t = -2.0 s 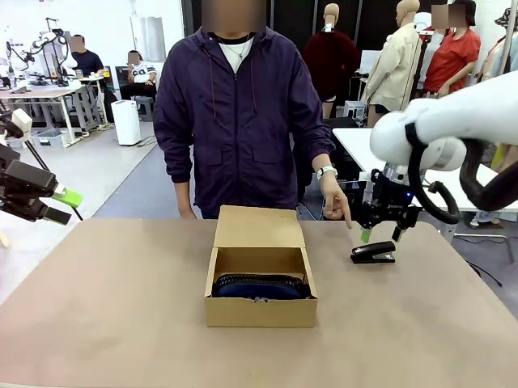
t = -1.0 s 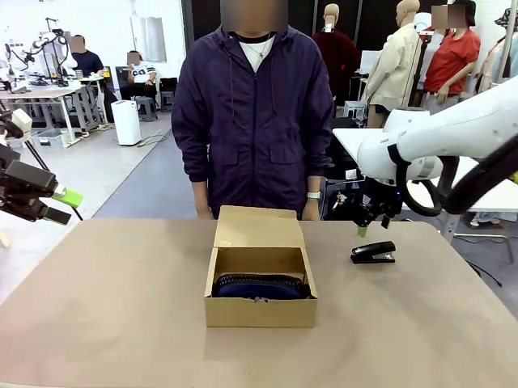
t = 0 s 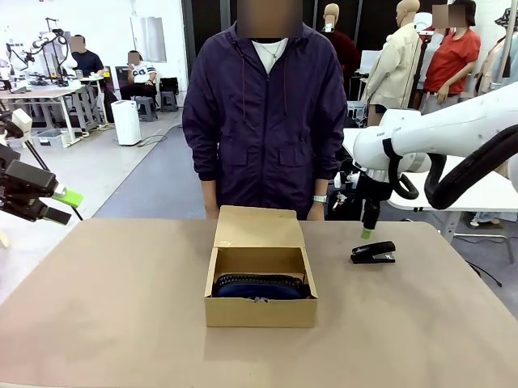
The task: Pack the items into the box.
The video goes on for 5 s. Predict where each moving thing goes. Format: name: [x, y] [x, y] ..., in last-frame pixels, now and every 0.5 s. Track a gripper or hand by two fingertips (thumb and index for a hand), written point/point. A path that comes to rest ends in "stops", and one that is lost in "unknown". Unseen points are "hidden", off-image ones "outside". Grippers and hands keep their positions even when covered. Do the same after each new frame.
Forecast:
black stapler: [373, 253] [373, 253] [373, 253] [373, 253] [379, 246] [386, 239] [405, 215] [407, 213] [359, 201] [295, 213] [271, 252]
robot's right gripper: [367, 223]/[365, 237] [369, 224]/[377, 241] [368, 235]/[376, 251] [372, 250]/[380, 266] [376, 257]/[380, 265] [381, 259]/[383, 265] [404, 222]/[407, 227] [409, 217]/[412, 222] [358, 203]/[360, 209] [290, 210]/[293, 218] [275, 261]/[277, 270]

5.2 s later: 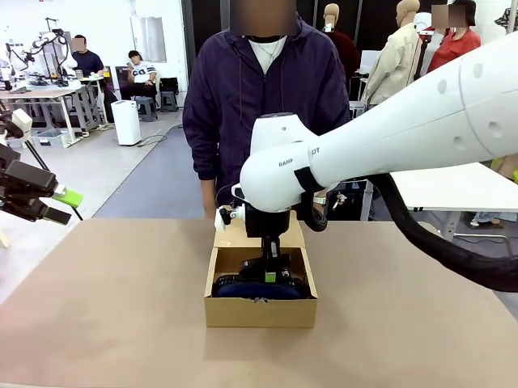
black stapler: [265, 270] [264, 274] [265, 277] [260, 279] stops
hand on the left: [219, 221]/[214, 230] [219, 221]/[215, 230] [220, 221]/[215, 230] [220, 221]/[215, 230] [220, 221]/[215, 230] [219, 221]/[214, 230] [219, 221]/[214, 230] [219, 221]/[214, 230] [230, 197]/[226, 206] [214, 3]/[202, 0] [242, 195]/[229, 208]
hand on the right: [308, 223]/[312, 232] [308, 223]/[312, 232] [308, 223]/[312, 232] [308, 223]/[312, 232] [307, 223]/[311, 232] [306, 223]/[310, 232] [306, 223]/[310, 232] [307, 224]/[311, 233] [303, 197]/[306, 206] [325, 5]/[336, 0] [272, 196]/[288, 212]
robot's right gripper: [269, 271]/[270, 281] [267, 274]/[268, 284] [275, 265]/[276, 285] [278, 261]/[279, 284] [304, 233]/[301, 254] [379, 213]/[366, 214] [436, 229]/[432, 205] [438, 227]/[440, 198] [442, 228]/[443, 200] stops

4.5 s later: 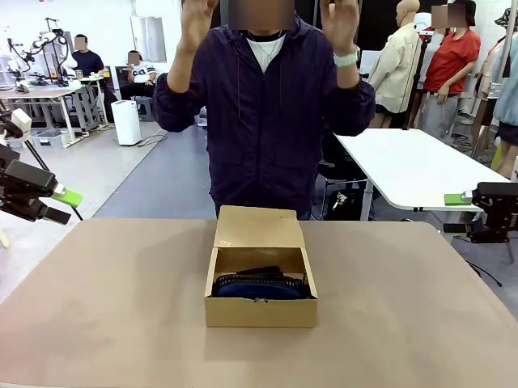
hand on the left: [214, 3]/[202, 0] [242, 195]/[229, 208] [247, 231]/[235, 248] [244, 213]/[237, 227] [240, 182]/[240, 191] [236, 200]/[235, 209] [233, 218]/[229, 227] [224, 220]/[219, 230] [215, 220]/[210, 230] stops
hand on the right: [325, 5]/[336, 0] [272, 196]/[288, 212] [264, 231]/[281, 250] [266, 210]/[277, 227] [272, 179]/[270, 191] [294, 200]/[296, 211] [316, 221]/[321, 231] [309, 222]/[313, 232] [299, 223]/[303, 232] stops
robot's left gripper: [80, 202]/[68, 219] [80, 202]/[68, 219] [80, 202]/[68, 219] [127, 215]/[105, 225] [153, 229]/[128, 238] [151, 225]/[126, 233] [179, 215]/[158, 223] [200, 214]/[186, 224] [223, 219]/[216, 232] [227, 214]/[223, 229] [229, 218]/[227, 225]
robot's right gripper: [442, 228]/[443, 200] [442, 228]/[443, 200] [442, 228]/[443, 200] [387, 237]/[377, 220] [356, 243]/[338, 238] [357, 244]/[339, 237] [325, 244]/[309, 240] [307, 246]/[292, 235] [294, 242]/[285, 224] [291, 239]/[287, 221] [288, 237]/[285, 227]

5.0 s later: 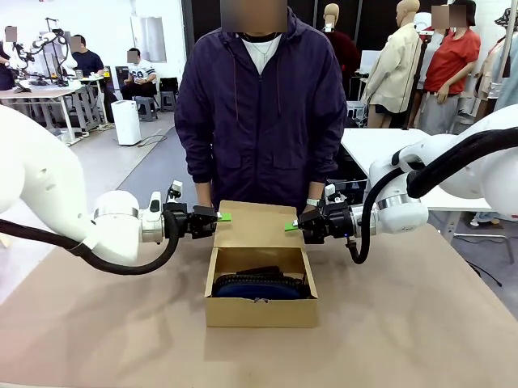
cardboard box with hinged lid: [261, 267] [261, 258] [261, 252] [261, 251] [261, 254] [261, 258] [261, 262] [262, 270] [262, 278] [262, 286] [262, 288]
robot's left gripper: [229, 218]/[227, 225] [232, 215]/[229, 221] [223, 192]/[221, 196] [223, 199]/[221, 202] [225, 195]/[224, 196] [229, 193]/[232, 188] [225, 221]/[231, 214] [224, 229]/[231, 220] [223, 245]/[232, 235] [211, 247]/[229, 230] [166, 253]/[193, 230]
robot's right gripper: [288, 237]/[285, 227] [291, 228]/[289, 220] [296, 210]/[295, 205] [292, 212]/[291, 210] [293, 210]/[292, 208] [293, 192]/[293, 195] [295, 189]/[296, 195] [293, 208]/[298, 217] [297, 222]/[303, 234] [308, 235]/[324, 257] [336, 226]/[348, 245]

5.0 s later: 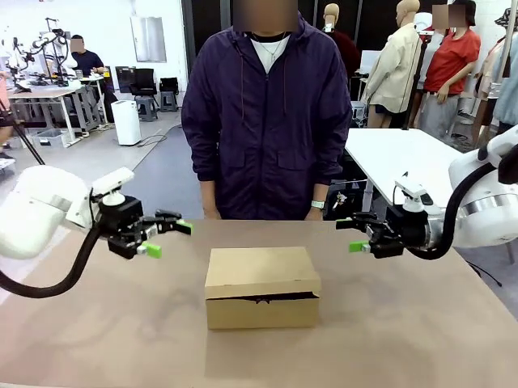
hand on the left: [221, 221]/[215, 230] [221, 221]/[215, 230] [221, 221]/[215, 230] [223, 221]/[217, 230] [225, 221]/[219, 230] [229, 221]/[223, 230] [233, 221]/[227, 230] [238, 205]/[235, 214] [236, 246]/[232, 258] [233, 291]/[228, 307] [231, 292]/[228, 308]
hand on the right: [304, 223]/[308, 232] [305, 223]/[309, 232] [305, 223]/[309, 232] [306, 223]/[310, 232] [308, 223]/[312, 232] [312, 224]/[316, 233] [316, 224]/[319, 233] [297, 205]/[298, 213] [290, 245]/[291, 255] [290, 290]/[291, 303] [297, 292]/[297, 308]
robot's left gripper: [166, 253]/[193, 230] [217, 247]/[227, 226] [221, 277]/[233, 259] [221, 287]/[237, 271] [216, 297]/[235, 282] [214, 262]/[230, 243] [179, 219]/[192, 205] [119, 229]/[123, 236] stops
robot's right gripper: [336, 226]/[348, 245] [293, 223]/[293, 238] [274, 258]/[280, 277] [277, 262]/[287, 285] [278, 265]/[288, 288] [299, 240]/[305, 258] [344, 231]/[349, 230] [415, 252]/[433, 243] [422, 256]/[438, 246] stops

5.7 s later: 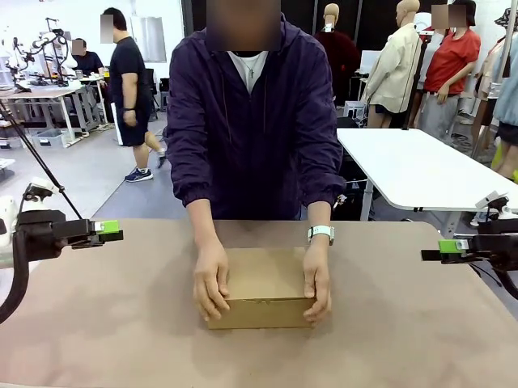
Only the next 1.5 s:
hand on the left: [227, 295]/[228, 310] [212, 268]/[198, 277] [227, 210]/[220, 215] [204, 226]/[199, 234]
hand on the right: [308, 296]/[305, 315] [319, 251]/[336, 275] [286, 214]/[290, 218] [295, 227]/[299, 236]

